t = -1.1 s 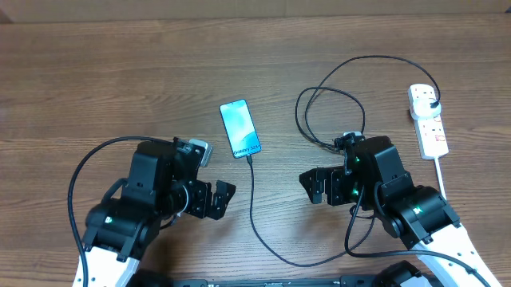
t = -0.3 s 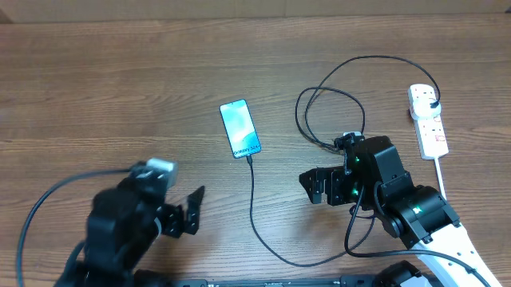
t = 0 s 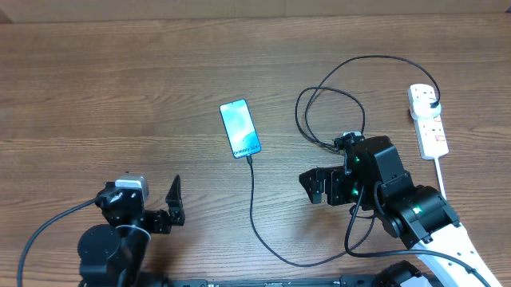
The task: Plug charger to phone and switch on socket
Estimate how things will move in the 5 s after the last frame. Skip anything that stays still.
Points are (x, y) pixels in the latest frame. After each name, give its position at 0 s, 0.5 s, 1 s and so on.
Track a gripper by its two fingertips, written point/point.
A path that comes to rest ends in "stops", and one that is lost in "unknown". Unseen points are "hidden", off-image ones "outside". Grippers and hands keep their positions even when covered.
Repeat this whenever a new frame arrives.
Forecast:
robot's left gripper: (132, 175)/(179, 178) (138, 166)/(182, 170) stops
robot's right gripper: (302, 178)/(338, 173) (302, 178)/(338, 173) (302, 178)/(338, 173) (302, 178)/(338, 173) (302, 178)/(338, 173) (322, 153)/(363, 148) (332, 159)/(371, 149) (337, 166)/(376, 154) (335, 172)/(373, 161) stops

